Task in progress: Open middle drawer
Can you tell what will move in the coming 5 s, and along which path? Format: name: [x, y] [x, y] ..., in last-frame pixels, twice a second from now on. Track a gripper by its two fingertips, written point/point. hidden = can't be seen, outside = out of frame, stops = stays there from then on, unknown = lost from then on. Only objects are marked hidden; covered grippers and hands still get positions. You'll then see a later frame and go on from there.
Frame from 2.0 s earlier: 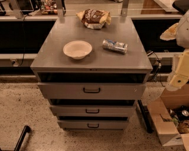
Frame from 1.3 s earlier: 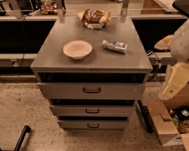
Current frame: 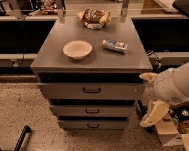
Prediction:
robot gripper: [140, 76]/[141, 125] [133, 98]/[131, 141] [127, 106]/[126, 147] [122, 109]/[122, 148] [116, 111]/[118, 148] [113, 113]/[115, 146] [114, 111]/[114, 143] [116, 107]/[116, 137] [116, 103]/[116, 132] [116, 101]/[115, 127] [115, 102]/[114, 122]

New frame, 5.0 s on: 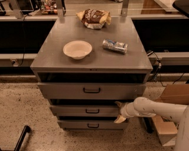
gray drawer with black handle: [92, 108] [92, 108] [92, 109] [92, 111] [92, 113] [92, 114] [92, 115] [92, 115] [92, 115] [92, 116] [92, 118]
robot gripper: [115, 102]/[114, 122] [115, 104]/[114, 122] [114, 106]/[113, 126] [112, 110]/[112, 129] [112, 113]/[112, 131] [112, 114]/[113, 134] [111, 114]/[116, 140] [112, 109]/[116, 140] [112, 113]/[115, 136] [112, 119]/[115, 134] [112, 124]/[116, 139]

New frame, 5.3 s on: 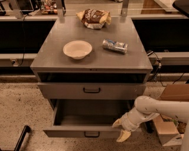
gray drawer with black handle: [92, 120] [92, 120] [92, 121] [92, 121] [92, 121] [92, 121] [92, 121] [92, 122] [92, 123] [92, 124] [92, 124]
robot gripper: [113, 127]/[117, 141] [112, 125]/[118, 141] [112, 119]/[116, 135] [113, 117]/[114, 122] [112, 116]/[113, 118] [112, 116]/[112, 118] [110, 118]/[110, 119] [110, 122]/[110, 124] [110, 126]/[111, 128] [110, 130]/[111, 132] [111, 129]/[112, 131]

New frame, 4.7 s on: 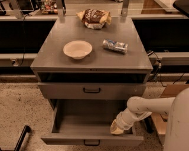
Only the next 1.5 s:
robot gripper: [111, 131]/[112, 133] [112, 128]/[112, 130] [115, 125]/[115, 127] [117, 124]/[118, 126]

